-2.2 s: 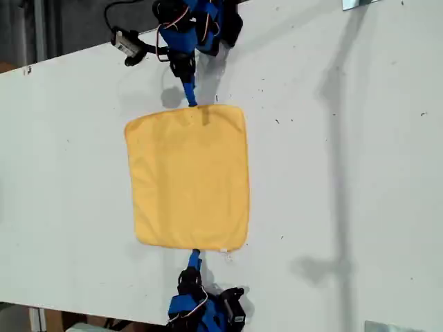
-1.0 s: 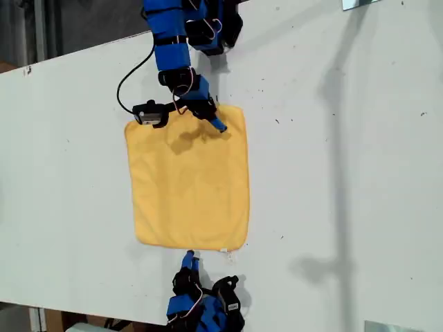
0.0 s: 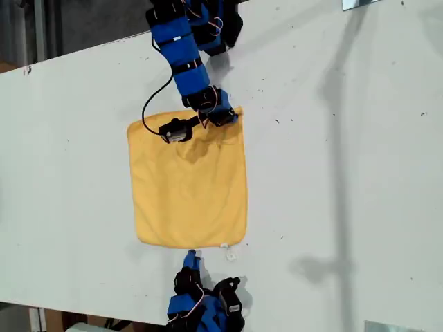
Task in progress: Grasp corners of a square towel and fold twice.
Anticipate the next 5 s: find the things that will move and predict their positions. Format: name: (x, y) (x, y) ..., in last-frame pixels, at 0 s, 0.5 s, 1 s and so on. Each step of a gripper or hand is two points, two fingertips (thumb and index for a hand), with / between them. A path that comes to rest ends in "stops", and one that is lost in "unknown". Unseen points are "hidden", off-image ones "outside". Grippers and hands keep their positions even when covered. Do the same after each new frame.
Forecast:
yellow towel: (188, 177) (188, 177) (188, 177) (189, 177) (184, 177) (170, 178) (155, 179) (147, 180) stops
left gripper: (237, 120)/(235, 116) (236, 119)/(235, 115) (236, 119)/(235, 115) (237, 119)/(235, 115) (222, 119)/(221, 115) (185, 120)/(184, 116) (148, 120)/(147, 117) (130, 122)/(129, 118) (133, 124)/(132, 121) (137, 127)/(136, 123) (149, 128)/(149, 124)
right gripper: (192, 250)/(198, 257) (219, 239)/(223, 251) (236, 232)/(238, 245) (238, 232)/(239, 241) (223, 236)/(224, 240) (184, 241)/(185, 245) (144, 247)/(146, 250) (124, 249)/(126, 252) (126, 248)/(127, 251) (128, 246)/(130, 249) (142, 242)/(143, 246)

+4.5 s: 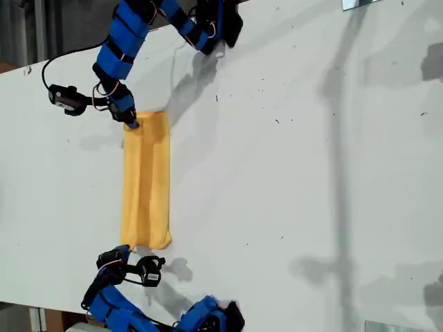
yellow towel: (146, 180) (150, 179) (153, 179) (153, 179) (153, 179) (153, 179) (153, 179) (153, 177) (154, 173) (154, 148) (153, 149)
left gripper: (136, 127)/(136, 123) (148, 128)/(148, 124) (161, 129)/(160, 124) (155, 140)/(156, 116) (153, 139)/(155, 114) (152, 137)/(155, 111) (151, 135)/(155, 109) (151, 130)/(153, 110) (152, 123)/(151, 112) (148, 98)/(146, 89) (138, 119)/(137, 112)
right gripper: (127, 246)/(129, 250) (141, 242)/(142, 246) (155, 238)/(156, 243) (150, 241)/(153, 252) (147, 243)/(151, 254) (145, 254)/(151, 264) (144, 266)/(152, 275) (158, 266)/(166, 273) (177, 260)/(185, 266) stops

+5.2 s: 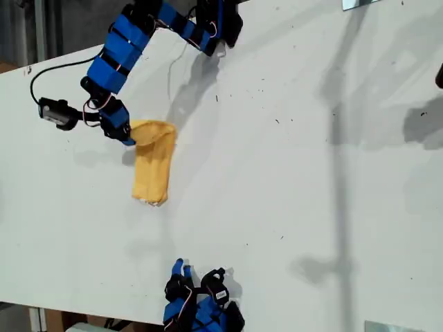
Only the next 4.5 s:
yellow towel: (152, 160) (147, 168) (147, 171) (153, 176) (170, 178) (186, 181) (207, 181) (215, 181) stops
left gripper: (133, 144)/(132, 139) (136, 183)/(134, 177) (136, 199)/(136, 181) (141, 193)/(141, 176) (163, 183)/(161, 173) (185, 174)/(182, 170) (193, 171)/(190, 169) (164, 144)/(163, 140) (166, 106)/(166, 103) (181, 92)/(182, 89)
human hand: outside (422, 111)/(428, 134) (418, 117)/(427, 136) (405, 98)/(419, 111) outside outside outside outside outside outside

